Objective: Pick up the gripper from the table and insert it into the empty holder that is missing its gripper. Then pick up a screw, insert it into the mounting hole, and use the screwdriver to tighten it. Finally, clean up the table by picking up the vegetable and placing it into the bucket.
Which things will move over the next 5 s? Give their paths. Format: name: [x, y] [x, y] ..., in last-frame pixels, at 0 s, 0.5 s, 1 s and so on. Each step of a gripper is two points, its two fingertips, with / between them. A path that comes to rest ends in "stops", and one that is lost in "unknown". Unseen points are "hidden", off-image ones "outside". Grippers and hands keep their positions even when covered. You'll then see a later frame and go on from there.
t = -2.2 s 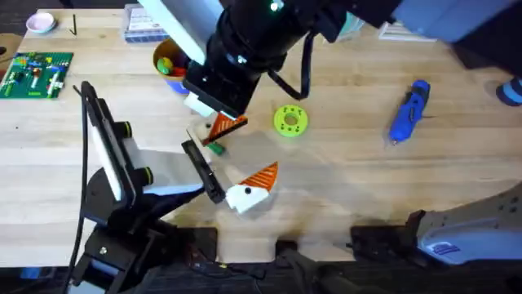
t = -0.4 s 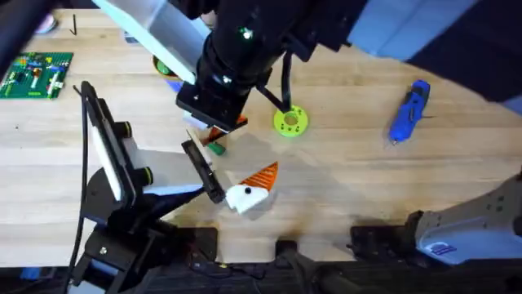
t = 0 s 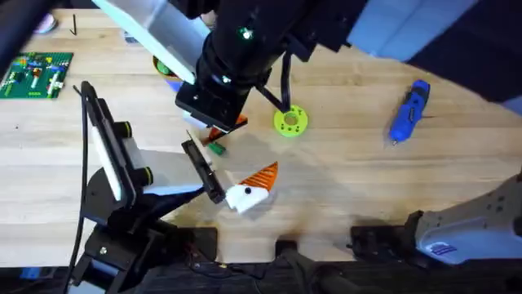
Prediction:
small black screw: hidden hidden hidden hidden hidden hidden [222, 133] hidden [236, 104] stops
left gripper: [247, 120]/[277, 162] [247, 121]/[277, 162] [247, 121]/[277, 162] [246, 118]/[277, 159] [245, 115]/[277, 156] [243, 113]/[276, 153] [242, 112]/[276, 152] [243, 112]/[276, 152] [244, 111]/[277, 154] [220, 96]/[262, 130] [182, 82]/[234, 102]
right gripper: [206, 125]/[209, 127] [207, 127]/[210, 129] [206, 125]/[209, 127] [209, 129]/[212, 131] [211, 131]/[214, 133] [209, 128]/[213, 131] [210, 123]/[214, 126] [211, 117]/[215, 120] [237, 86]/[240, 88] [271, 51]/[275, 54] [272, 53]/[276, 56]

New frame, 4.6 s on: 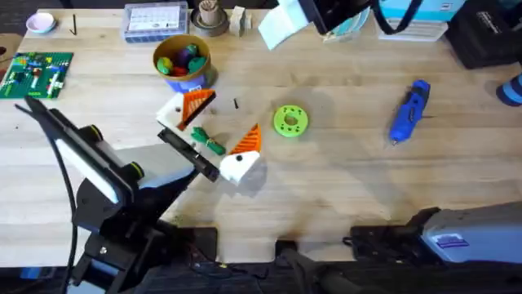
small black screw: [236, 104] [236, 104] [236, 104] [236, 104] hidden hidden hidden hidden [310, 115] [307, 119] [303, 121]
left gripper: [214, 92]/[259, 123] [174, 80]/[228, 97] [126, 82]/[186, 84] [97, 92]/[157, 82] stops
right gripper: [278, 45]/[281, 47] [271, 56]/[274, 58] [253, 70]/[257, 72] [236, 100]/[242, 103] [229, 110]/[238, 115] [232, 108]/[238, 111] [241, 112]/[244, 114] [268, 115]/[271, 116] [296, 115]/[300, 116] [305, 118]/[310, 120] [301, 121]/[305, 123]

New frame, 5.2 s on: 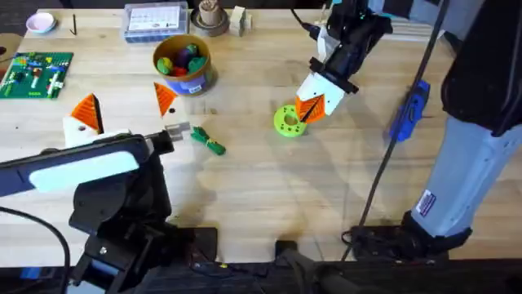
right gripper: [299, 121]/[303, 123] [299, 127]/[303, 129] [297, 131]/[301, 133] [297, 131]/[301, 132] [298, 131]/[302, 133] [299, 131]/[304, 133] [298, 130]/[309, 133] [299, 117]/[316, 121] [337, 77]/[361, 77] [390, 52]/[450, 39] [362, 92]/[392, 86]

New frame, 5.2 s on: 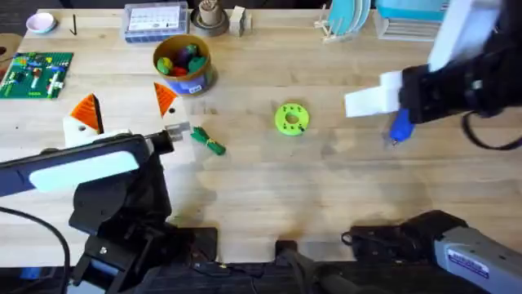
left gripper: [94, 93]/[154, 82] [94, 93]/[154, 82] [94, 93]/[154, 82] [94, 93]/[154, 82] [94, 93]/[154, 82] [94, 93]/[154, 82] [94, 93]/[154, 82] [94, 93]/[154, 82] [94, 93]/[154, 82] [131, 80]/[192, 85] [206, 105]/[246, 123]
right gripper: [347, 108]/[359, 106] [311, 131]/[318, 131] [301, 135]/[310, 134] [290, 139]/[302, 137] [293, 134]/[308, 133] [297, 130]/[306, 129] [299, 129]/[305, 129] [300, 128]/[304, 128] [305, 132]/[309, 132] [315, 104]/[318, 105] [307, 91]/[311, 93]

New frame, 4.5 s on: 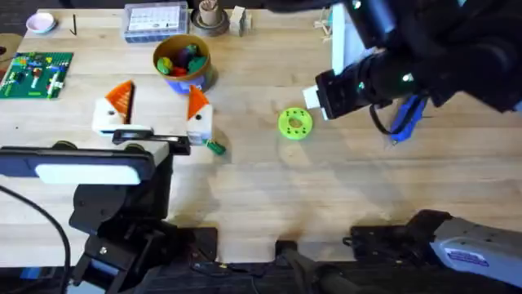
left gripper: [131, 80]/[192, 85] [206, 105]/[246, 123] [247, 124]/[276, 159] [259, 135]/[283, 182] [263, 140]/[285, 189] stops
right gripper: [315, 104]/[318, 105] [307, 91]/[311, 93] [284, 99]/[287, 102] [273, 126]/[277, 128] [264, 131]/[268, 132] [233, 140]/[237, 141] [224, 138]/[228, 140] stops

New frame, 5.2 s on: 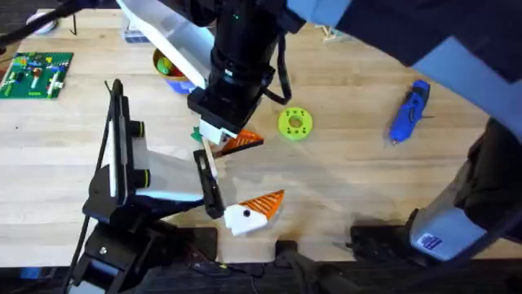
small black screw: hidden [223, 138] [224, 138] [224, 139] [224, 139] [224, 139] [225, 143] [228, 154] [231, 163] stops
left gripper: [263, 140]/[285, 189] [263, 140]/[285, 189] [264, 140]/[285, 190] [264, 140]/[285, 190] [264, 140]/[285, 190] [264, 140]/[285, 190] [266, 144]/[283, 186] [270, 155]/[278, 174] [273, 163]/[274, 165] stops
right gripper: [222, 139]/[226, 140] [220, 136]/[224, 137] [221, 136]/[225, 137] [219, 142]/[229, 136] [214, 149]/[240, 128] [226, 130]/[270, 99] [258, 89]/[308, 62] [279, 70]/[329, 48] [313, 49]/[364, 34] [387, 29]/[444, 26] [429, 47]/[480, 55]

